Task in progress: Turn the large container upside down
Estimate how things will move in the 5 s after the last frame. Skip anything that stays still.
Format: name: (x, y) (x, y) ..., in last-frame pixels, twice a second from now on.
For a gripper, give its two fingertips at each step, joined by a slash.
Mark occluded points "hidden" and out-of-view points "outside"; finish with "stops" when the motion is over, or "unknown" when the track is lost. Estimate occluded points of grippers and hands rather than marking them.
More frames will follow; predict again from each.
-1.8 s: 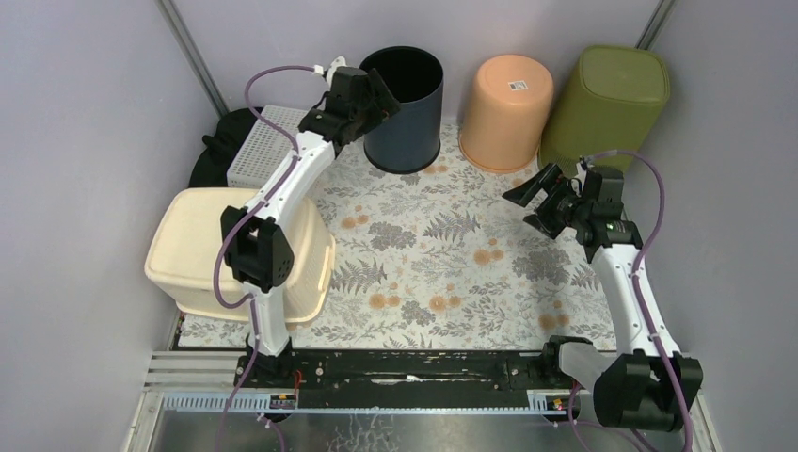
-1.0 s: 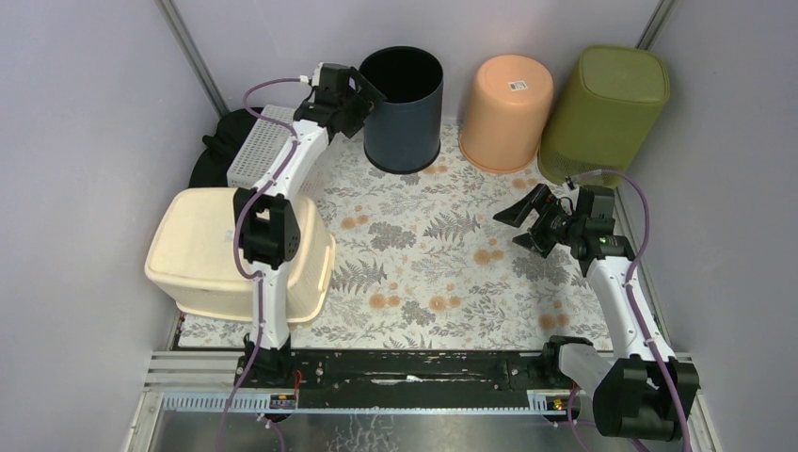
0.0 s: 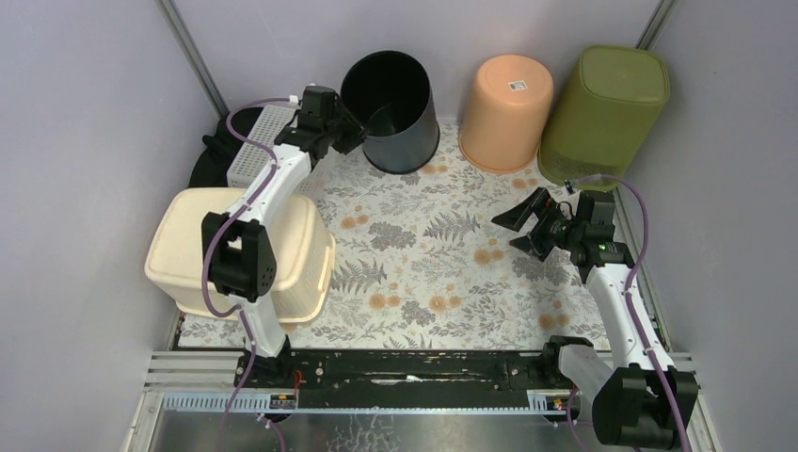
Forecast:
dark blue cylindrical bin: (391, 112) (412, 133) (427, 165) (434, 197) (441, 211) (448, 218) (457, 223) (464, 226) stops
robot's left gripper: (357, 135)/(363, 128) (364, 158)/(364, 158) (367, 179)/(367, 179) (376, 211)/(376, 211) (378, 215)/(378, 215) (390, 214)/(390, 214) (402, 203)/(418, 201) (377, 201)/(412, 198) (345, 234)/(377, 232) (341, 237)/(372, 236) (339, 244)/(369, 243)
robot's right gripper: (493, 220)/(510, 240) (493, 219)/(509, 240) (494, 220)/(510, 240) (497, 224)/(515, 243) (500, 221)/(519, 240) (503, 213)/(522, 232) (505, 210)/(524, 229) (510, 178)/(529, 196) (441, 158)/(467, 170) (421, 186)/(456, 193) (399, 193)/(434, 197)

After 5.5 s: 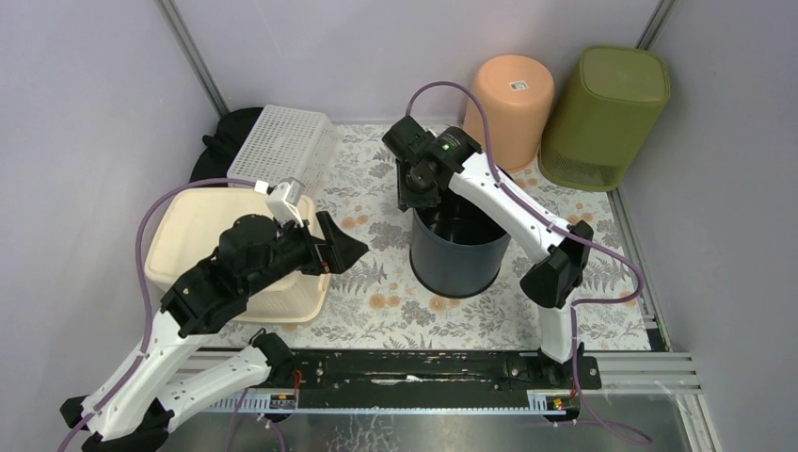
dark blue cylindrical bin: (463, 227) (463, 227) (463, 227) (451, 215) (437, 201) (427, 189) (420, 177) (403, 166) (373, 152) (355, 149) (358, 151)
robot's left gripper: (336, 245)/(367, 246) (334, 247)/(365, 248) (333, 249)/(364, 251) (336, 247)/(367, 248) (336, 245)/(368, 246) (337, 245)/(368, 245) (338, 245)/(370, 245) (341, 242)/(373, 241) (340, 228)/(373, 227) stops
robot's right gripper: (405, 209)/(416, 209) (414, 212)/(416, 212) (413, 212)/(416, 212) (414, 193)/(416, 193) (454, 160)/(455, 161) (463, 151)/(463, 153) (464, 149)/(463, 150) (457, 150)/(456, 151) (420, 135)/(420, 137) (396, 130)/(395, 131) (399, 140)/(399, 141)

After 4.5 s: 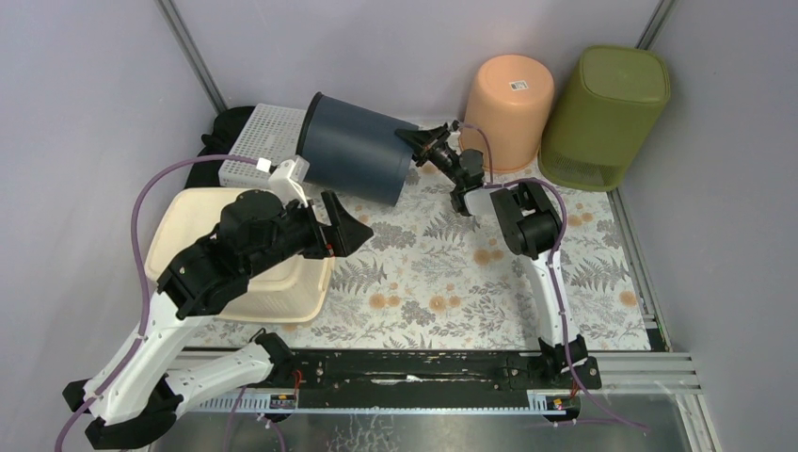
dark blue cylindrical bin: (355, 149) (358, 151) (352, 163) (354, 157) (354, 157) (352, 160) (351, 164) (349, 166) (350, 161) (347, 135) (336, 119)
robot's right gripper: (396, 130)/(395, 131) (399, 141)/(399, 142) (417, 156)/(413, 164) (421, 146)/(413, 162) (392, 136)/(394, 153) (381, 146)/(386, 158) (373, 157)/(373, 158) (374, 151)/(373, 152) (381, 150)/(380, 152) (379, 125)/(378, 127) (367, 122)/(366, 123)

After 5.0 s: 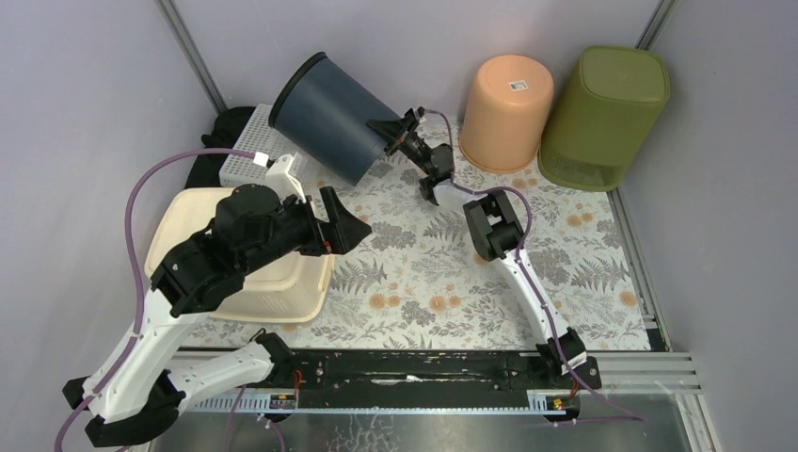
dark blue cylindrical bin: (335, 117) (332, 120) (337, 134) (348, 147) (348, 155) (348, 155) (349, 158) (361, 159) (381, 153) (402, 159) (409, 178)
robot's left gripper: (335, 227)/(368, 226) (338, 228)/(372, 227) (344, 224)/(378, 224) (347, 198)/(385, 198) (287, 146)/(322, 131) (278, 112)/(310, 98) (307, 123)/(337, 113) (329, 120)/(359, 112) (358, 127)/(388, 122) (359, 131)/(390, 127) (362, 139)/(391, 135)
robot's right gripper: (366, 122)/(365, 123) (363, 132)/(362, 133) (363, 151)/(362, 152) (371, 167)/(371, 168) (377, 171)/(376, 173) (378, 173)/(377, 174) (381, 176)/(379, 180) (403, 178)/(400, 189) (426, 200)/(424, 212) (433, 207)/(431, 220) (436, 227)/(435, 241)

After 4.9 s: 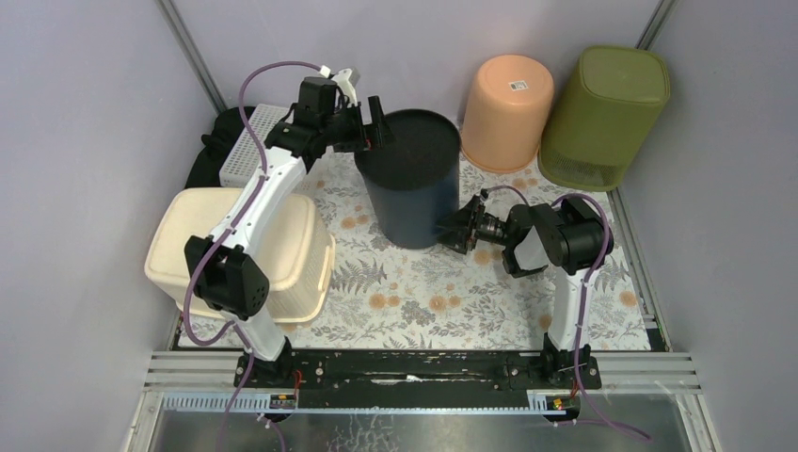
dark blue cylindrical bin: (409, 177) (412, 182) (413, 182) (377, 163) (358, 137) (354, 131) stops
robot's left gripper: (360, 140)/(390, 135) (362, 144)/(392, 140) (357, 136)/(387, 131) (334, 156)/(364, 157) (330, 195)/(360, 193) (322, 189)/(353, 187) (314, 199)/(345, 195) (271, 188)/(300, 182) (271, 184)/(298, 177) (275, 185)/(302, 178) (282, 185)/(309, 178)
robot's right gripper: (436, 223)/(434, 238) (435, 238)/(437, 252) (431, 246)/(438, 256) (388, 203)/(394, 218) (373, 166)/(376, 181) (387, 178)/(397, 187) (363, 251)/(376, 247) (314, 250)/(336, 235) (309, 251)/(335, 236) (289, 225)/(317, 213) (300, 236)/(329, 226)

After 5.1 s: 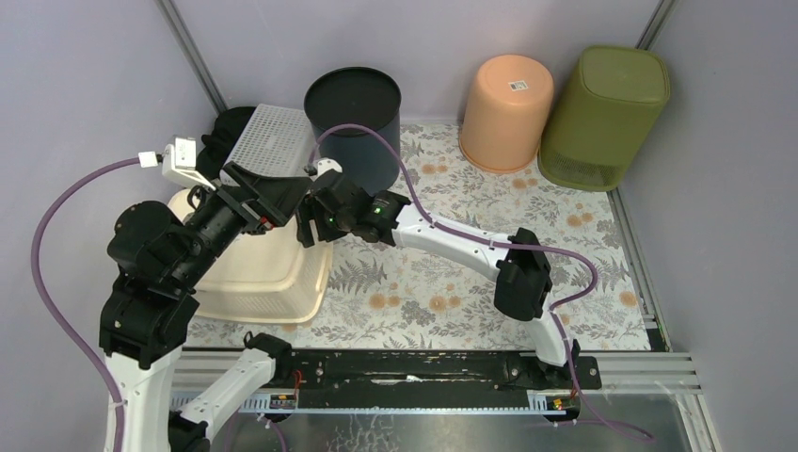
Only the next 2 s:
large cream basket: (243, 255) (263, 251) (313, 243) (359, 236) (405, 229)
robot's left gripper: (283, 185)/(310, 178) (288, 186)/(314, 178) (308, 188)/(333, 178) (313, 192)/(342, 177) (288, 183)/(321, 169)
robot's right gripper: (300, 236)/(329, 226) (327, 224)/(347, 217) (452, 190)/(475, 190) (465, 188)/(501, 188) (487, 198)/(525, 201)

